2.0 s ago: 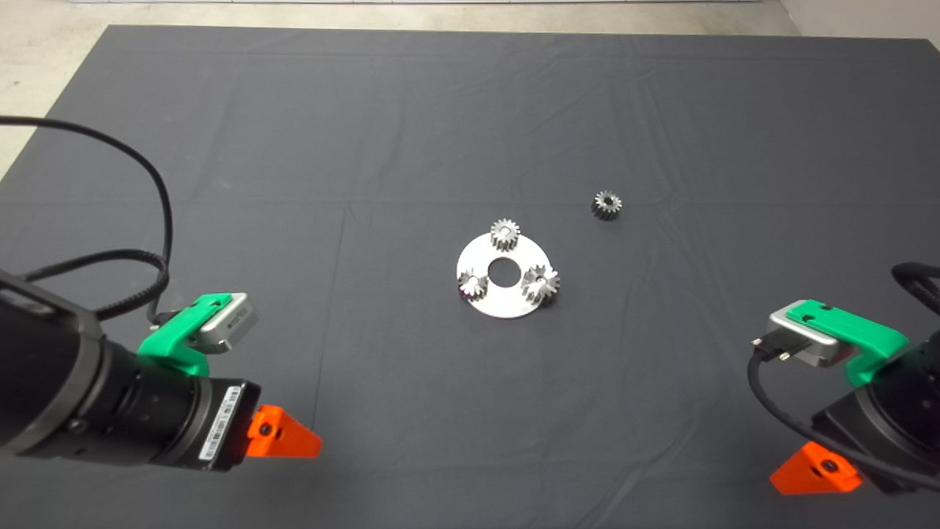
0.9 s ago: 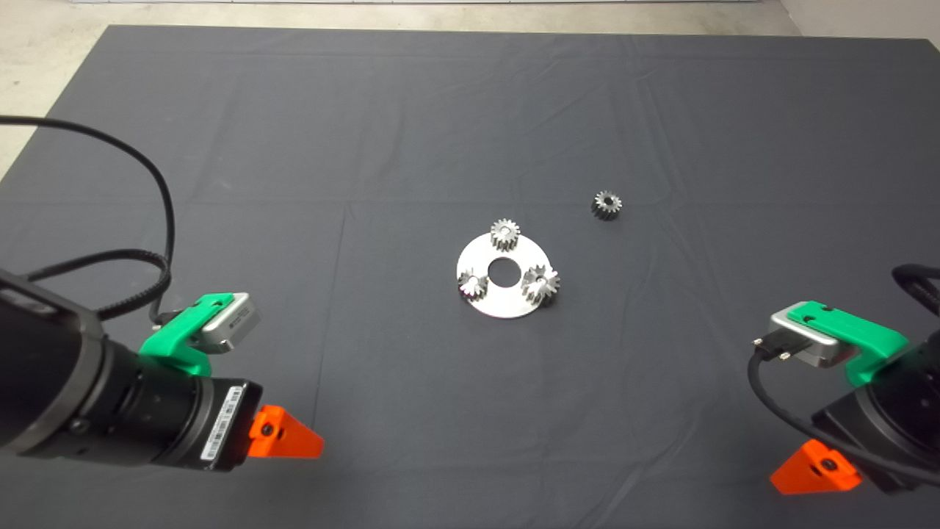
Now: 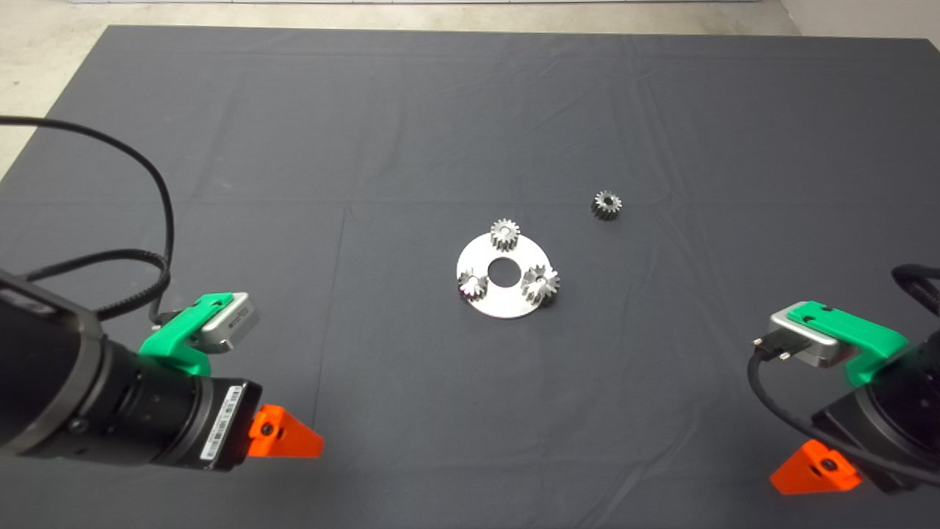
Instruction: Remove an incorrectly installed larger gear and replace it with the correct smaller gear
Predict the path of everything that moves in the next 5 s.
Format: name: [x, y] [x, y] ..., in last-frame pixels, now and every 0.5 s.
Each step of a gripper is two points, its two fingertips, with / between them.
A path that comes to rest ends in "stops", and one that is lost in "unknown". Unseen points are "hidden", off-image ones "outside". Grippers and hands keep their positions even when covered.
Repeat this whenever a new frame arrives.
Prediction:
robot's right gripper: [791, 486]/[868, 440] [792, 487]/[869, 441] [792, 487]/[869, 441] [795, 485]/[874, 441] [799, 483]/[879, 442] [799, 483]/[879, 442] [787, 478]/[865, 434] [693, 404]/[758, 371] [609, 373]/[660, 336] [586, 348]/[625, 304] [560, 329]/[592, 281]

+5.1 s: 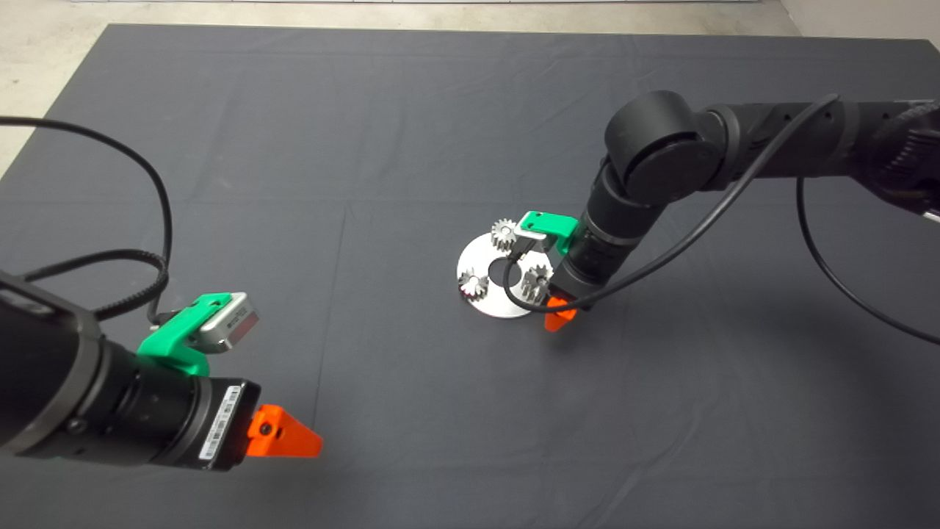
robot's right gripper: [556, 327]/[587, 278] [542, 313]/[570, 263] [541, 310]/[569, 262] [530, 310]/[558, 262] [525, 307]/[553, 262] [526, 304]/[552, 263] [528, 306]/[551, 268] [529, 304]/[550, 270] [531, 301]/[548, 272] stops

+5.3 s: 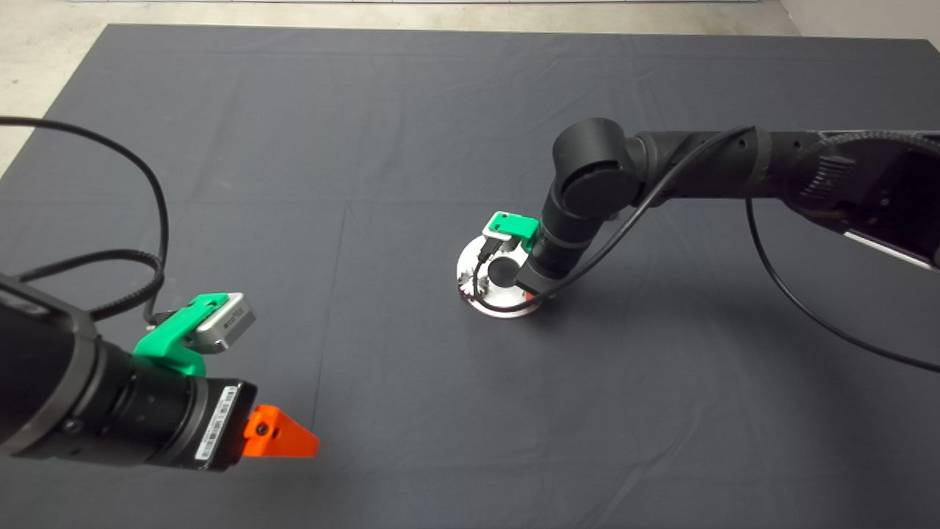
large metal gear: [540, 284] [540, 284] [540, 279] [540, 272] [539, 264] [549, 251] [602, 264] [635, 279] [644, 290] [652, 302] [654, 304]
robot's left gripper: [230, 445]/[315, 449] [230, 445]/[315, 449] [230, 445]/[315, 449] [230, 445]/[315, 449] [229, 445]/[314, 448] [227, 445]/[313, 448] [226, 447]/[311, 450] [226, 447]/[311, 450] [223, 447]/[309, 450] [222, 467]/[308, 469] [222, 467]/[308, 469]
robot's right gripper: [532, 301]/[546, 277] [532, 302]/[546, 278] [531, 301]/[546, 278] [530, 298]/[545, 275] [531, 276]/[547, 253] [535, 255]/[552, 231] [601, 274]/[618, 252] [649, 299]/[666, 278] [656, 320]/[671, 298] [650, 316]/[664, 293] [649, 309]/[664, 286]

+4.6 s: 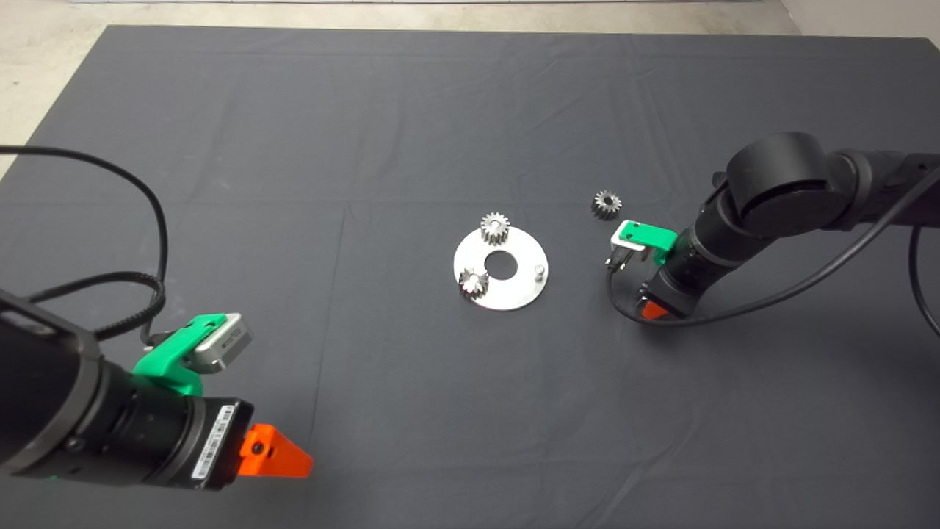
robot's right gripper: [650, 313]/[664, 290] [649, 309]/[664, 286] [649, 314]/[664, 289] [647, 316]/[666, 285] [647, 292]/[669, 254] [621, 255]/[656, 223] [591, 222]/[639, 194] [562, 166]/[620, 152] [551, 161]/[610, 152] [573, 183]/[631, 178] [598, 222]/[650, 209]

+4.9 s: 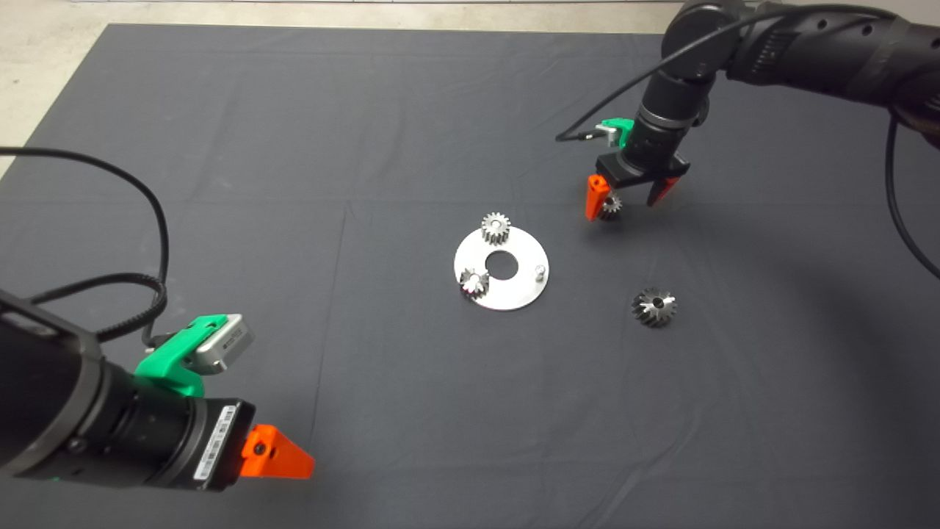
robot's left gripper: [224, 468]/[310, 470] [224, 475]/[310, 476] [224, 478]/[310, 479] [224, 479]/[311, 480] [224, 480]/[310, 481] [224, 485]/[311, 486] [224, 487]/[310, 487] [224, 486]/[310, 487] [223, 486]/[310, 487] [215, 487]/[302, 484] [216, 487]/[302, 484]
robot's right gripper: [595, 217]/[649, 206] [606, 229]/[652, 208] [613, 225]/[657, 197] [613, 231]/[656, 202] [597, 230]/[639, 204] [596, 226]/[639, 204] [587, 222]/[630, 201] [588, 217]/[630, 196] [590, 218]/[630, 198] [593, 217]/[628, 199] [601, 218]/[632, 202]

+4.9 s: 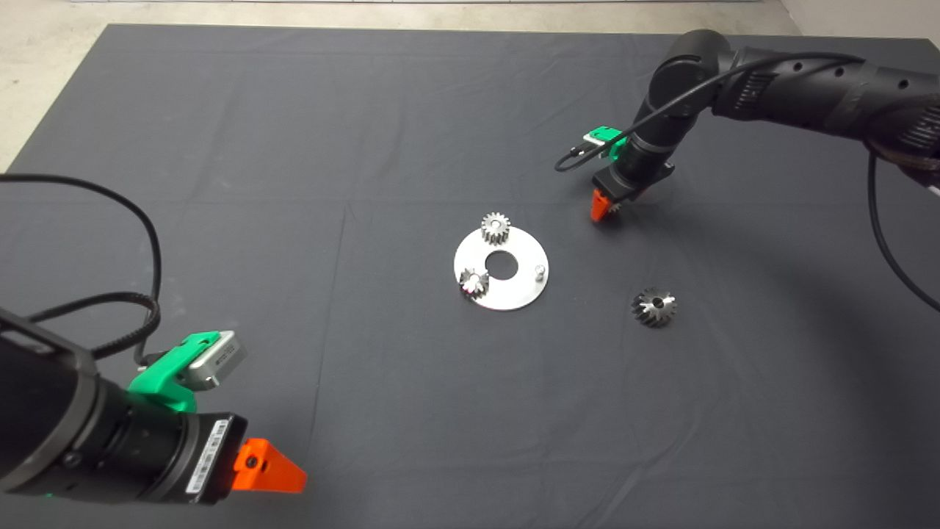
small metal gear: [607, 204] [607, 204] [607, 204] [607, 204] [607, 204] [607, 204] [607, 203] [601, 204] [591, 206] [581, 209] [572, 220]
robot's right gripper: [599, 218]/[631, 202] [601, 218]/[629, 203] [605, 214]/[629, 202] [607, 213]/[627, 204] [609, 212]/[625, 205] [610, 212]/[624, 205] [608, 211]/[621, 204] [599, 214]/[611, 208] [595, 197]/[608, 188] [590, 222]/[601, 211] [583, 232]/[592, 219]

